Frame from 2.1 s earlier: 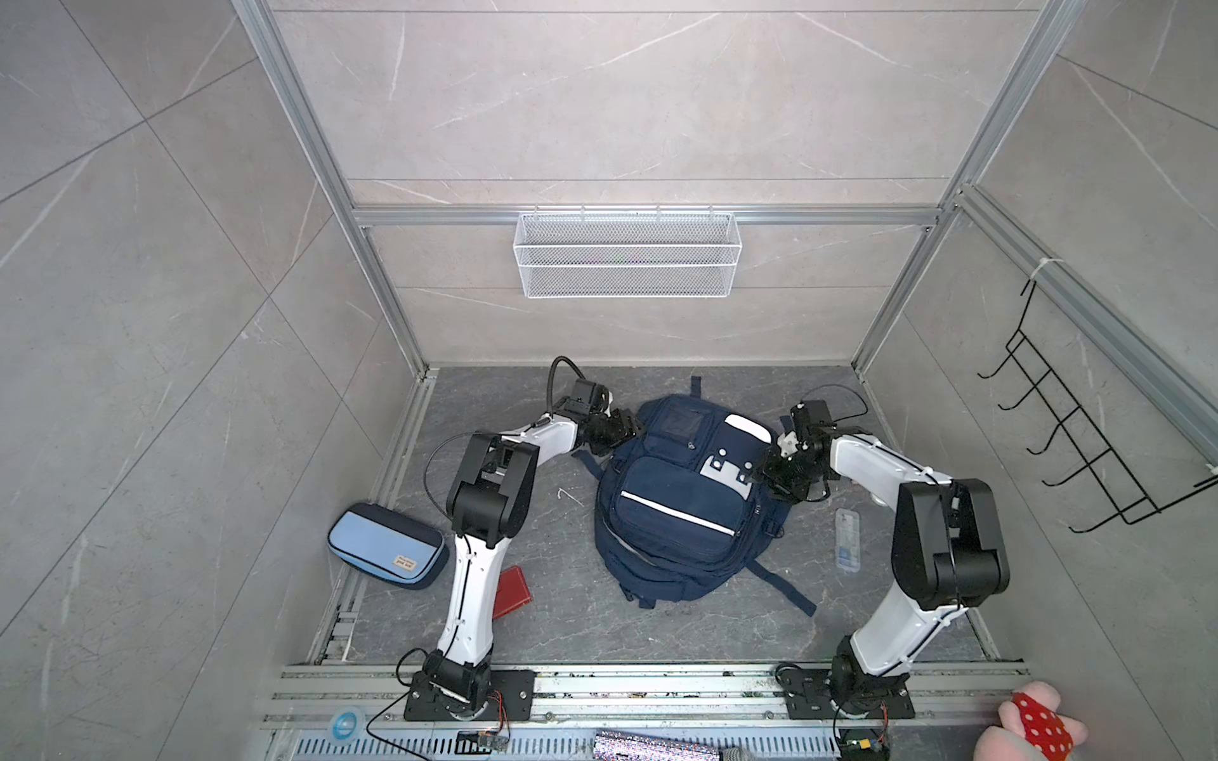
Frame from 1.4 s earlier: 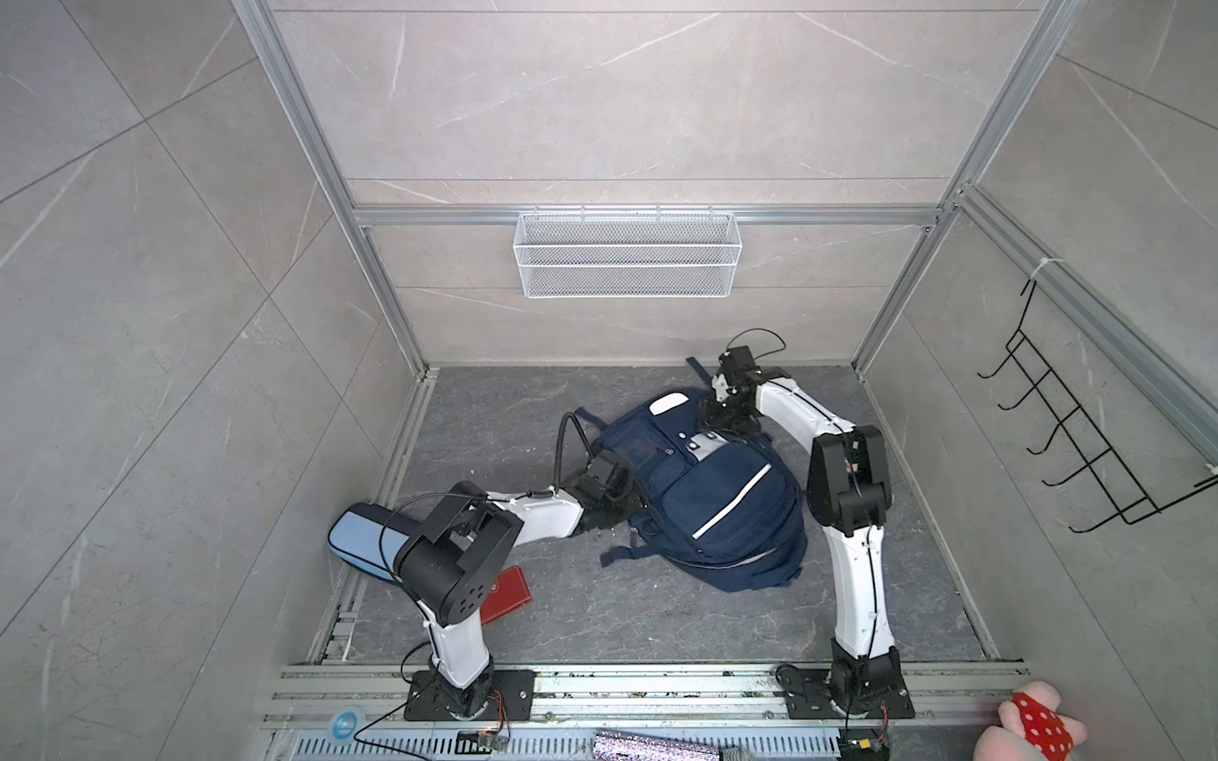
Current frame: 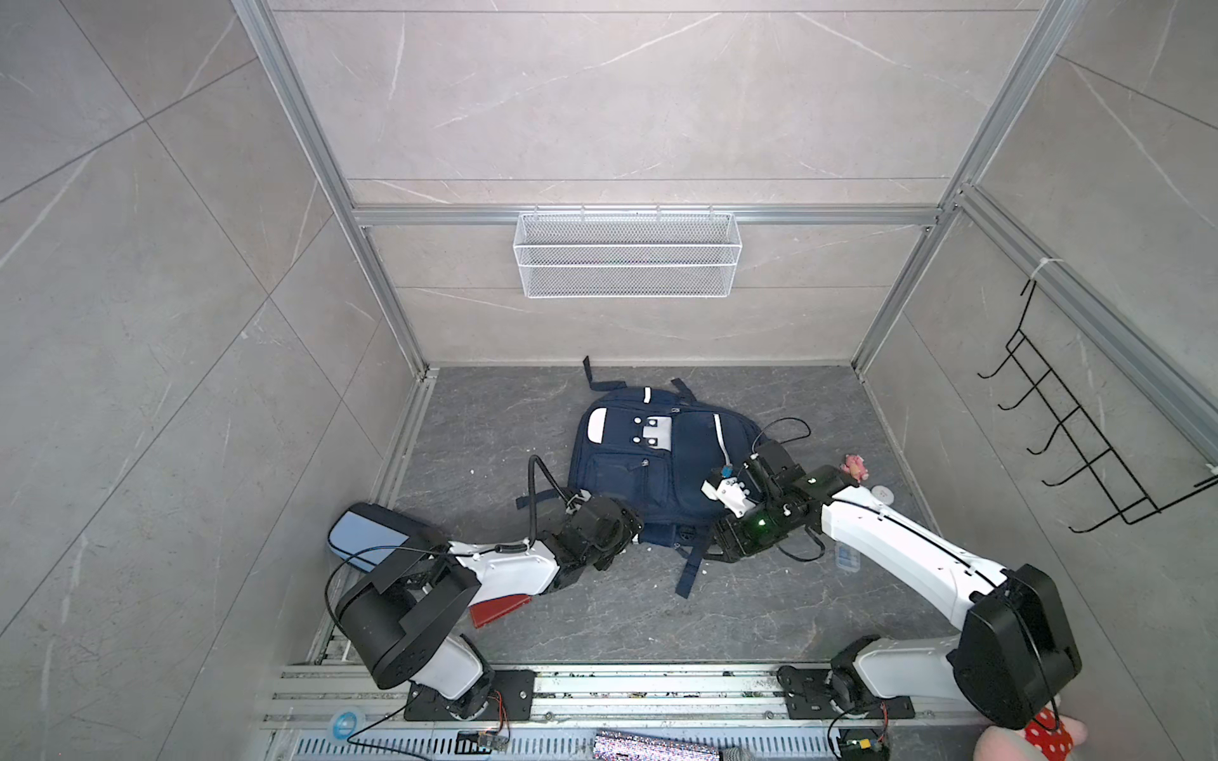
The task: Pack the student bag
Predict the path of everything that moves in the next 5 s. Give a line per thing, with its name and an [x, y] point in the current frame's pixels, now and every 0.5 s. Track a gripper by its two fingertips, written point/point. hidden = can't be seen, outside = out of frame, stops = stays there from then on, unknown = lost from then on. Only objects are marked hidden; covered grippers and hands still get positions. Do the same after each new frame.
navy blue backpack: [674, 466] [681, 457] [687, 453] [686, 451] [684, 450] [666, 447] [633, 444] [613, 429] stops
robot's left gripper: [619, 541]/[640, 515] [635, 532]/[644, 521] [648, 529]/[654, 520] [650, 525]/[651, 525] [649, 522]/[650, 521] [629, 517]/[630, 516] [586, 502]/[586, 501] [547, 476]/[547, 475] [543, 484]/[565, 452] [552, 514]/[577, 486] [547, 515]/[572, 486]
robot's right gripper: [703, 555]/[723, 547] [687, 556]/[707, 548] [697, 544]/[719, 536] [692, 536]/[714, 529] [693, 532]/[696, 530] [688, 536]/[691, 535] [708, 524]/[711, 524] [730, 523]/[732, 522] [670, 508]/[696, 500] [658, 486]/[683, 479] [668, 485]/[678, 482]

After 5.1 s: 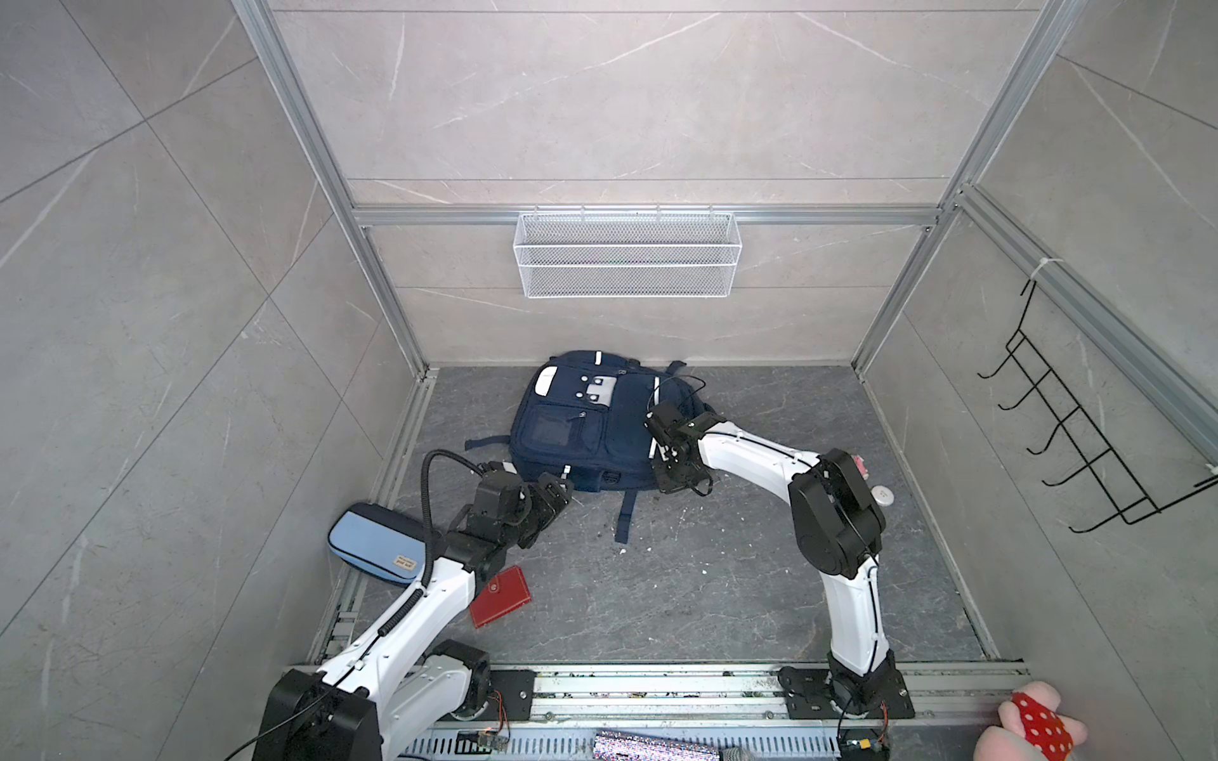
navy blue backpack: [609, 420] [609, 420] [609, 420] [609, 420] [609, 421] [613, 426] [626, 426] [638, 427] [653, 430] [657, 432] [643, 439]
robot's left gripper: [547, 514]/[571, 485] [543, 516]/[566, 487] [541, 522]/[564, 493] [540, 527]/[562, 498] [540, 531]/[563, 500] [579, 528]/[606, 500] [613, 492]/[621, 483] [619, 486]/[620, 485] [626, 487]/[627, 486] [628, 485]/[629, 484] [603, 494]/[604, 493]
robot's right gripper: [670, 484]/[678, 482] [674, 487]/[677, 486] [664, 485]/[678, 479] [664, 492]/[677, 488] [672, 488]/[675, 487] [678, 499]/[681, 499] [696, 503]/[699, 502] [699, 495]/[701, 496] [726, 490]/[727, 492] [752, 487]/[752, 489] [778, 462]/[783, 484]

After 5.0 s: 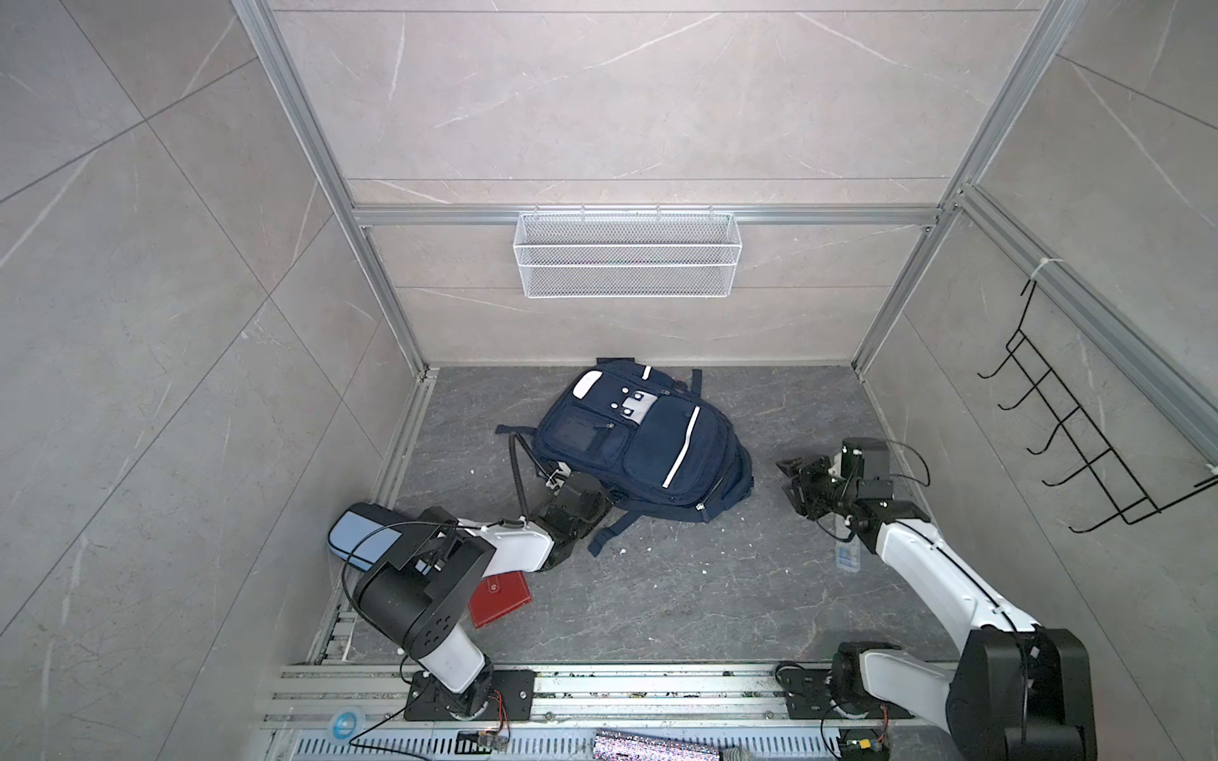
navy blue backpack: [643, 439] [641, 439] [641, 439] [641, 439] [641, 439] [636, 441] [631, 447] [628, 457] [628, 462] [635, 456] [643, 443]
robot's left gripper: [603, 494]/[604, 493] [607, 494]/[608, 493] [611, 495]/[613, 494] [613, 493]/[614, 492] [614, 493]/[615, 492] [595, 490]/[597, 489] [571, 476]/[575, 472] [587, 514]/[621, 494] [604, 531]/[615, 521] [580, 510]/[581, 509] [579, 473]/[587, 465]
robot's right gripper: [778, 462]/[783, 484] [710, 491]/[736, 490] [704, 531]/[727, 524] [699, 522]/[718, 514] [706, 515]/[709, 513] [717, 514]/[721, 513] [717, 514]/[720, 513] [667, 539]/[670, 536] [652, 551]/[655, 549] [676, 534]/[679, 533] [692, 514]/[695, 513]

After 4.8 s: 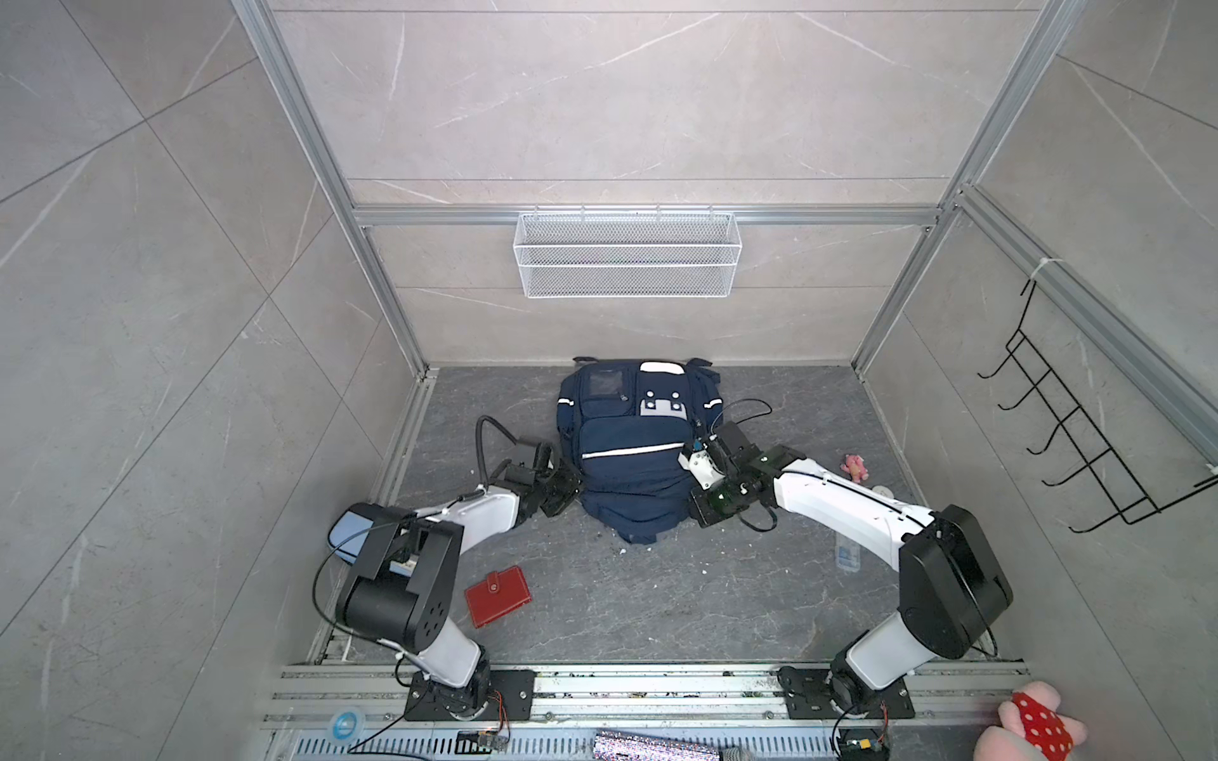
robot's left gripper: [581, 483]/[582, 482] [584, 490]/[618, 466] [601, 519]/[624, 497] [597, 504]/[598, 503] [570, 487]/[571, 487] [569, 492]/[570, 492] [578, 496]/[579, 495] [550, 499]/[583, 489] [588, 483]/[623, 480] [605, 478]/[635, 475] [610, 485]/[635, 481]
robot's right gripper: [693, 515]/[696, 514] [678, 515]/[681, 514] [651, 538]/[653, 536] [656, 533]/[659, 531] [697, 498]/[700, 497] [705, 493]/[708, 493] [702, 487]/[722, 484] [706, 480]/[733, 468] [691, 479]/[712, 462] [695, 452]/[718, 441] [687, 457]/[706, 451]

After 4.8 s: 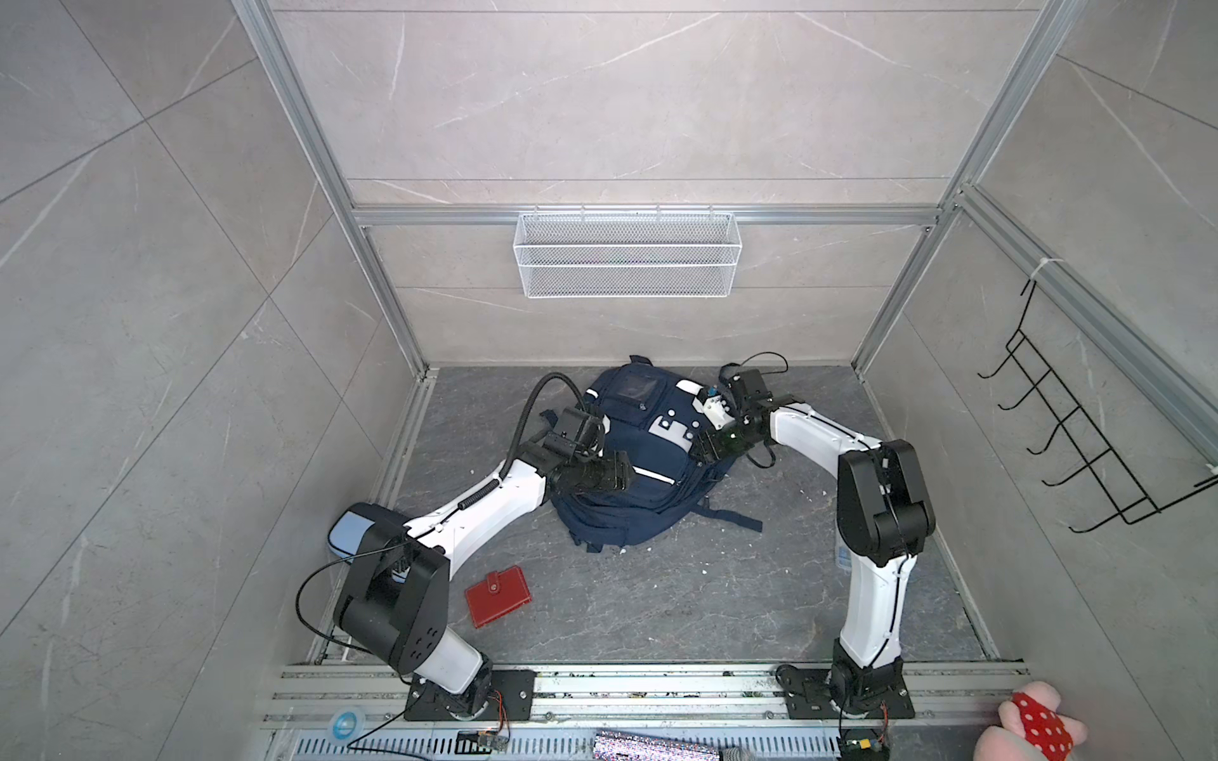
navy blue backpack: [641, 453] [641, 453] [641, 453] [641, 453] [643, 453] [655, 457] [666, 462] [677, 468] [682, 474] [689, 486] [694, 496]
robot's left gripper: [607, 479]/[635, 475] [612, 504]/[633, 497] [616, 503]/[636, 495] [617, 503]/[636, 495] [618, 503]/[636, 494] [619, 503]/[634, 496] stops
robot's right gripper: [690, 456]/[712, 448] [686, 459]/[704, 453] [686, 460]/[701, 455] [687, 461]/[698, 457] [690, 461]/[693, 460] [698, 474]/[700, 473] [705, 502]/[707, 501] [694, 524]/[707, 519] [696, 517]/[704, 515] [682, 521]/[684, 520] [655, 546]/[656, 544]

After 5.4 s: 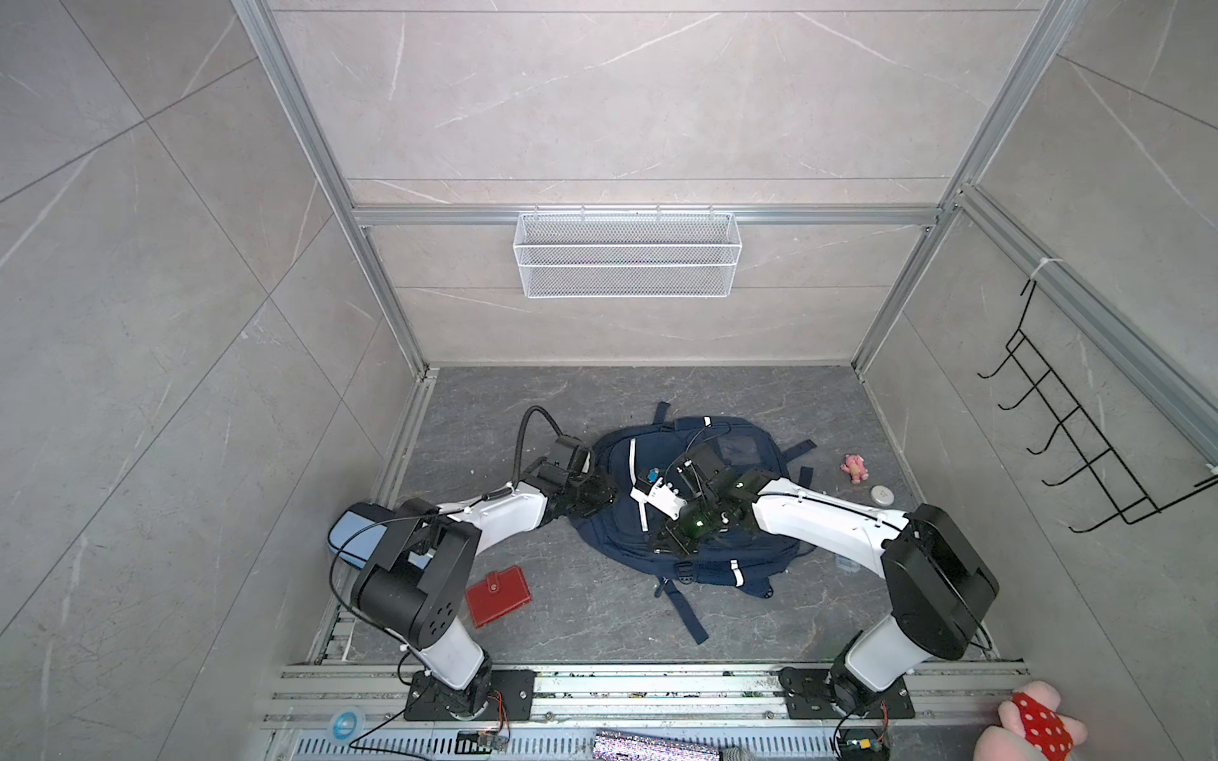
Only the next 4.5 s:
robot's left gripper: [613, 498]/[622, 493] [579, 506]/[613, 493] [614, 539]/[640, 541] [680, 543]/[704, 559] [662, 538]/[681, 550] [656, 555]/[671, 563] [654, 561]/[657, 563] [632, 553]/[634, 553] [598, 534]/[600, 534] [608, 540]/[609, 540]
robot's right gripper: [649, 546]/[650, 544] [651, 528]/[661, 519] [691, 522]/[721, 515] [735, 523]/[771, 532] [737, 522]/[773, 533] [738, 521]/[773, 533] [738, 522]/[773, 534] [737, 523]/[771, 534] [736, 523]/[769, 534] [694, 518]/[721, 511]

